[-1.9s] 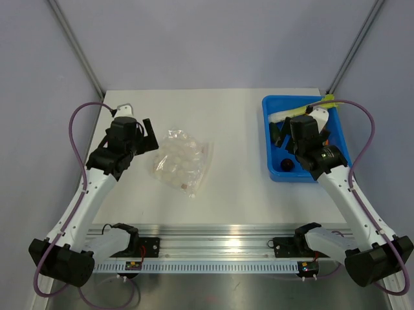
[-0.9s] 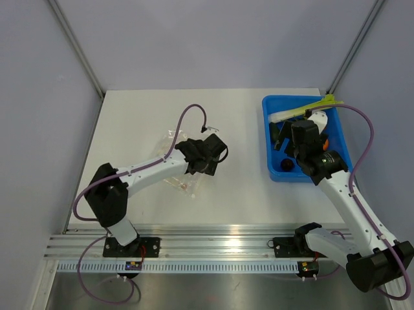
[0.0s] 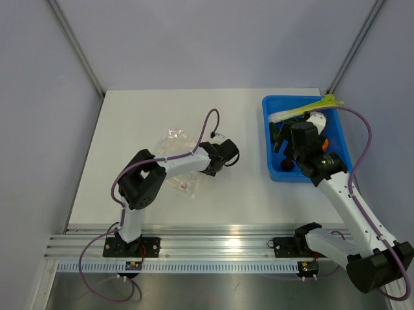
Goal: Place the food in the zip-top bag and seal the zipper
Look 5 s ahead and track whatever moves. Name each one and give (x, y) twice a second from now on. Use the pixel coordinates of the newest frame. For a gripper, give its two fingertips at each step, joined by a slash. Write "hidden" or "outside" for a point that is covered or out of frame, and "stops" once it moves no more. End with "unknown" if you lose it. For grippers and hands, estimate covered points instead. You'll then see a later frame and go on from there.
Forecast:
clear zip-top bag: (182, 162) (182, 160) (203, 146) (208, 147) (212, 144) (211, 145) (212, 153) (207, 154) stops
robot's left gripper: (195, 166)/(205, 170) (201, 165)/(201, 165) (213, 143)/(213, 143) (216, 145)/(216, 145) (215, 145)/(215, 145) (204, 141)/(204, 141) (211, 148)/(211, 148) (213, 150)/(213, 150) stops
robot's right gripper: (278, 143)/(301, 151) (275, 145)/(297, 152) (246, 146)/(263, 150) (223, 145)/(238, 149) (228, 149)/(228, 149) (234, 151)/(234, 151) (236, 158)/(237, 158) (244, 139)/(256, 141) (280, 124)/(295, 133) (274, 123)/(288, 132) (273, 133)/(285, 140)

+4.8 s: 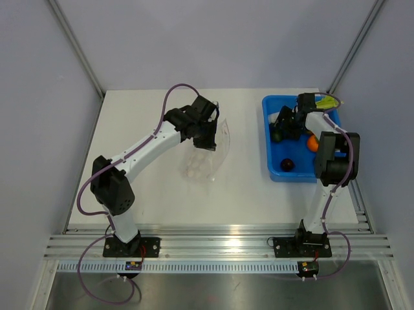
clear zip-top bag: (206, 152) (210, 153) (220, 150) (229, 147) (234, 146) (232, 147) (232, 146) (239, 148) (243, 150) (240, 147) (239, 136)
dark green avocado: (276, 134) (279, 137) (281, 139) (289, 128) (269, 127) (258, 135) (255, 144) (244, 154) (232, 158) (228, 156) (226, 149)
robot's left gripper: (215, 149)/(215, 149) (218, 150)/(218, 150) (230, 147)/(230, 147) (240, 144)/(240, 144) (245, 143)/(245, 143) (246, 143)/(246, 143) (253, 136)/(253, 136) (253, 136)/(253, 136) (248, 140)/(248, 140) (248, 141)/(248, 141) (239, 129)/(239, 129)
robot's right gripper: (272, 130)/(284, 137) (274, 134)/(286, 140) (275, 140)/(286, 146) (286, 127)/(298, 134) (261, 127)/(274, 133) (251, 140)/(262, 146) (249, 140)/(262, 147) (249, 138)/(261, 144) (261, 133)/(276, 140) (261, 146)/(263, 146) (258, 131)/(258, 131)

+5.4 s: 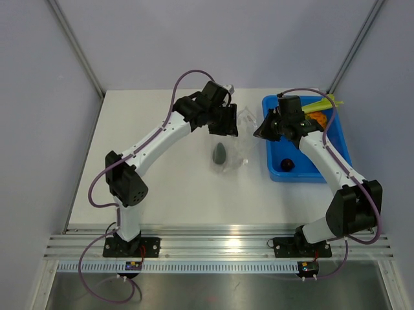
clear zip-top bag: (234, 141) (236, 139) (236, 139) (235, 138) (232, 135) (228, 131) (223, 126) (228, 132) (228, 136) (229, 135) (234, 137)
dark green avocado: (219, 154) (226, 154) (226, 154) (226, 154) (225, 150) (222, 142) (217, 133) (220, 140) hidden hidden hidden
robot's left gripper: (228, 134)/(238, 134) (228, 132)/(239, 134) (234, 135)/(237, 136) (234, 135)/(234, 135) (230, 126)/(230, 126) (222, 121)/(222, 121) (212, 107)/(212, 107) (225, 126)/(225, 126) (229, 133)/(229, 133) (230, 134)/(230, 134) (240, 130)/(240, 130)
robot's right gripper: (255, 134)/(255, 134) (250, 132)/(250, 132) (248, 133)/(248, 133) (250, 129)/(259, 132) (290, 119)/(307, 125) (302, 133)/(321, 137) (308, 142)/(328, 148) (307, 140)/(326, 148) (305, 140)/(324, 147) stops

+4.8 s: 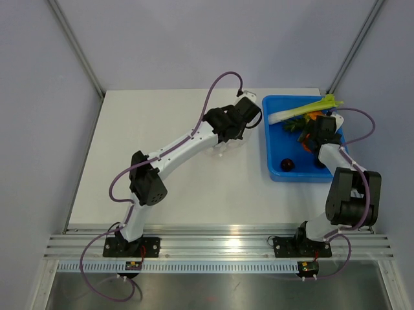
clear zip-top bag: (229, 134) (242, 141) (243, 142) (241, 142) (243, 145) (244, 147) (243, 144) (241, 138) (237, 130) (235, 124) (239, 133)
dark green avocado: hidden (226, 144) (226, 146) (224, 143) (226, 156) (228, 159) (228, 158) (226, 153) (223, 148) (222, 145) (231, 155)
orange persimmon: (311, 143) (310, 138) (291, 132) (270, 126) (264, 134) (258, 137) (244, 142) (237, 138) (233, 131) (231, 127) (238, 136)
robot's left gripper: (232, 131)/(232, 131) (252, 138)/(252, 138) (255, 139)/(255, 139) (253, 139)/(253, 139) (252, 131)/(252, 131) (254, 132)/(254, 132) (252, 132)/(252, 132) (251, 133)/(251, 133) (241, 125)/(241, 125) (234, 117)/(234, 117) (233, 122)/(233, 122)
robot's right gripper: (304, 139)/(321, 148) (302, 134)/(319, 143) (283, 130)/(299, 137) (261, 125)/(276, 130) (256, 133)/(270, 140) (250, 136)/(265, 141) (253, 133)/(271, 137) (261, 132)/(276, 136) (258, 133)/(258, 133) (246, 118)/(260, 122) (286, 128)/(305, 135)

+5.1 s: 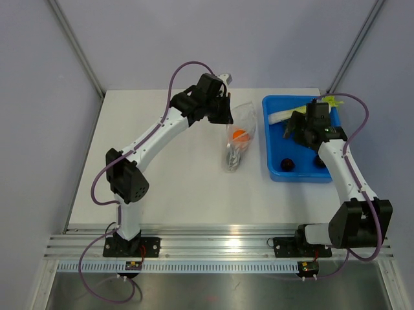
clear zip-top bag: (240, 135) (237, 135) (236, 136) (236, 136) (236, 136) (235, 136) (235, 136) (229, 126) (229, 123) (239, 139) (240, 141)
dark green avocado: (233, 157) (230, 157) (229, 157) (229, 157) (229, 157) (228, 157) (227, 158) (220, 146) (215, 138) (221, 151) (222, 152)
orange persimmon: (240, 138) (236, 138) (235, 139) (235, 139) (235, 139) (234, 139) (233, 140) (227, 128) (226, 123) (235, 140) (237, 143)
dark red fruit: (287, 165) (285, 165) (283, 165) (288, 153) (293, 151) (294, 152) (295, 151) (297, 146) (295, 140) (289, 138) (265, 135)
robot's left gripper: (233, 122)/(233, 122) (233, 122)/(233, 122) (232, 122)/(232, 122) (232, 122)/(232, 122) (232, 122)/(232, 122) (232, 123)/(232, 123) (232, 123)/(232, 123) (226, 119)/(226, 119) (238, 115)/(238, 115) (245, 136)/(245, 136) (246, 136)/(246, 136)
robot's right gripper: (285, 136)/(305, 144) (278, 167)/(296, 173) (276, 171)/(289, 176) (281, 148)/(292, 152) (282, 143)/(301, 151) (288, 147)/(305, 154) (289, 146)/(303, 152) (292, 144)/(303, 148) (293, 135)/(303, 140) (286, 132)/(296, 137) (260, 128)/(270, 132)

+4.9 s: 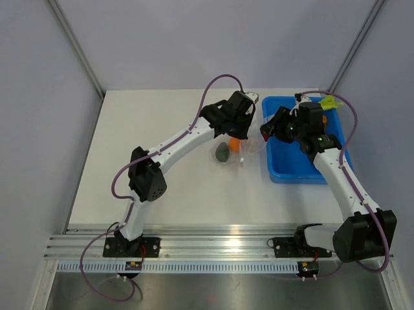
dark red fruit: (267, 134) (256, 140) (245, 146) stops
round dark purple fruit: hidden hidden (323, 161) (322, 161) (320, 160) (316, 160) (311, 161) (306, 163) (301, 165) (299, 172) (304, 168)
robot's right gripper: (263, 128)/(272, 132) (250, 131)/(267, 138) (302, 126)/(317, 132) (312, 148)/(333, 154) (308, 148)/(329, 152) (306, 149)/(326, 153) (308, 152)/(320, 155) (312, 144)/(321, 147) (302, 153)/(323, 160) (297, 162)/(309, 166) (294, 151)/(306, 157)

